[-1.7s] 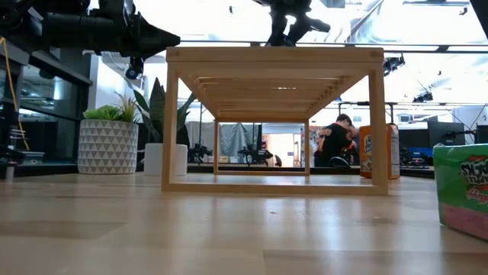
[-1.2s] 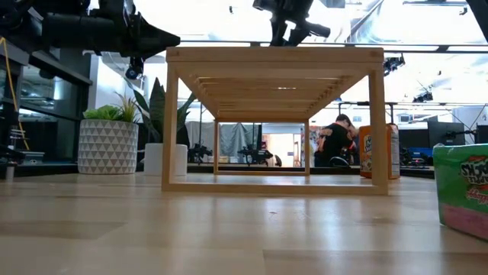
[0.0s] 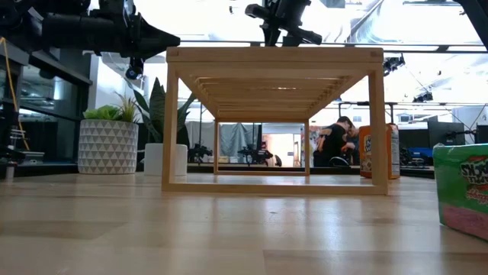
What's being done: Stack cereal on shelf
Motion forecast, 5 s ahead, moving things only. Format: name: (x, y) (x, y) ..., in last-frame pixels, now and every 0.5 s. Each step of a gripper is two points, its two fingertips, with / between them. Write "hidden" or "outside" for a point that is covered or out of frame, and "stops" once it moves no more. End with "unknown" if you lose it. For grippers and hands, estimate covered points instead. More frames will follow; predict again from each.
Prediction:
robot's left gripper: (180, 40)/(180, 40) (180, 40)/(180, 40) (180, 40)/(180, 40) (180, 40)/(180, 40) (180, 40)/(180, 40) (180, 41)/(180, 41) (180, 41)/(180, 41) (180, 42)/(180, 42) (180, 44)/(180, 44) (179, 47)/(179, 47) (179, 51)/(179, 51)
robot's right gripper: (267, 63)/(276, 66) (261, 61)/(277, 67) (256, 58)/(271, 65) (250, 54)/(265, 62) (246, 50)/(260, 59) (248, 40)/(262, 51) (265, 47)/(279, 54) (295, 70)/(304, 69) (303, 80)/(304, 80) (278, 74)/(278, 74) (266, 82)/(266, 82)

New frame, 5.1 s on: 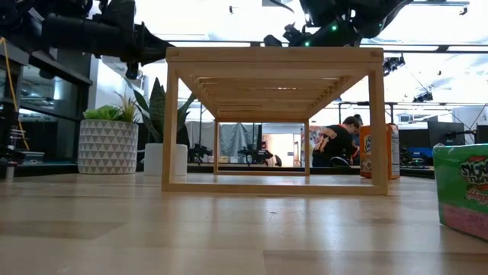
robot's right gripper: (266, 82)/(266, 82) (265, 83)/(265, 83) (261, 84)/(261, 84) (252, 80)/(252, 80) (244, 63)/(244, 63) (222, 60)/(222, 60) (227, 68)/(227, 68) (230, 71)/(230, 71) (223, 64)/(223, 64) (319, 49)/(319, 49) (372, 63)/(372, 63)

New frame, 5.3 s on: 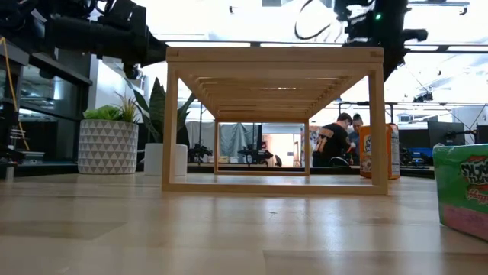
robot's right gripper: (373, 86)/(380, 84) (360, 108)/(377, 103) (363, 131)/(377, 128) (356, 123)/(371, 121) (360, 122)/(374, 117) (360, 122)/(374, 117) (359, 127)/(373, 121) (358, 126)/(372, 121) (358, 125)/(374, 119) (360, 126)/(377, 121) (363, 138)/(381, 133)

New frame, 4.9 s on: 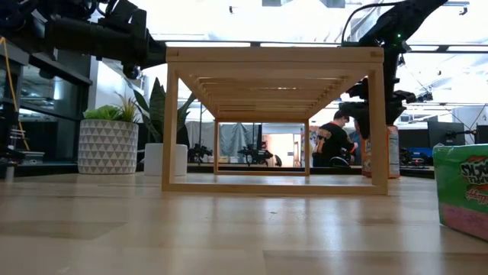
orange cereal box: (380, 152) (380, 152) (378, 132) (360, 73) (296, 44) (244, 27) (246, 51) (244, 53) stops
robot's right gripper: (363, 138)/(380, 133) (363, 140)/(381, 136) (371, 138)/(379, 136) (350, 62)/(358, 63) outside (242, 13)/(251, 20) (246, 43)/(254, 46) (240, 42)/(249, 46) (235, 51)/(248, 56) (226, 42)/(240, 48) (241, 15)/(254, 22)

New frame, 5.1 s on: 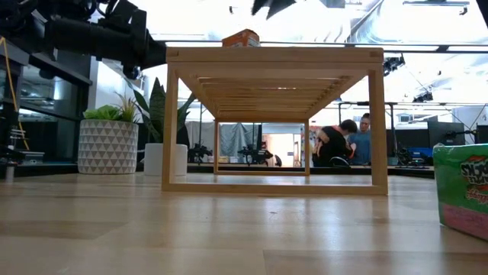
orange cereal box: (241, 55) (241, 55) (241, 55) (241, 55) (241, 55) (240, 55) (239, 55) (238, 54) (235, 54) (231, 53) (226, 53)
robot's left gripper: (179, 56)/(179, 56) (179, 56)/(179, 56) (179, 56)/(179, 56) (184, 54)/(184, 54) (214, 77)/(214, 77) (225, 86)/(225, 86) (224, 84)/(224, 84) (222, 83)/(222, 83) (217, 81)/(217, 81) (212, 82)/(212, 82) (213, 78)/(213, 78)
robot's right gripper: (254, 15)/(265, 20) (311, 57)/(311, 56) (286, 67)/(286, 67) (264, 84)/(264, 84) (259, 82)/(259, 82) (257, 80)/(257, 80) (252, 70)/(252, 70) (258, 79)/(258, 79) (247, 81)/(247, 81) (245, 87)/(245, 87) (240, 80)/(240, 80)

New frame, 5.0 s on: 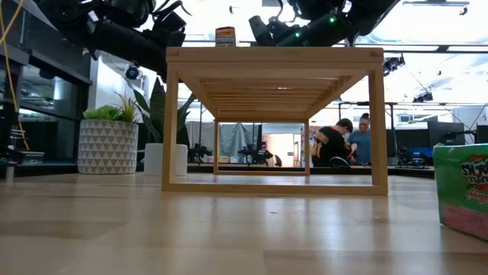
robot's left gripper: (213, 78)/(213, 78) (213, 79)/(213, 79) (212, 79)/(212, 79) (212, 79)/(212, 79) (213, 78)/(213, 78) (212, 80)/(212, 80) (212, 80)/(212, 80) (193, 78)/(193, 78) (179, 15)/(179, 15) outside outside
robot's right gripper: (240, 80)/(240, 80) (242, 81)/(242, 81) (240, 78)/(240, 78) (240, 74)/(240, 74) (241, 75)/(241, 75) (238, 72)/(238, 72) (240, 76)/(240, 76) (262, 70)/(262, 70) (291, 28)/(291, 28) (314, 28)/(314, 28) (313, 28)/(313, 28)

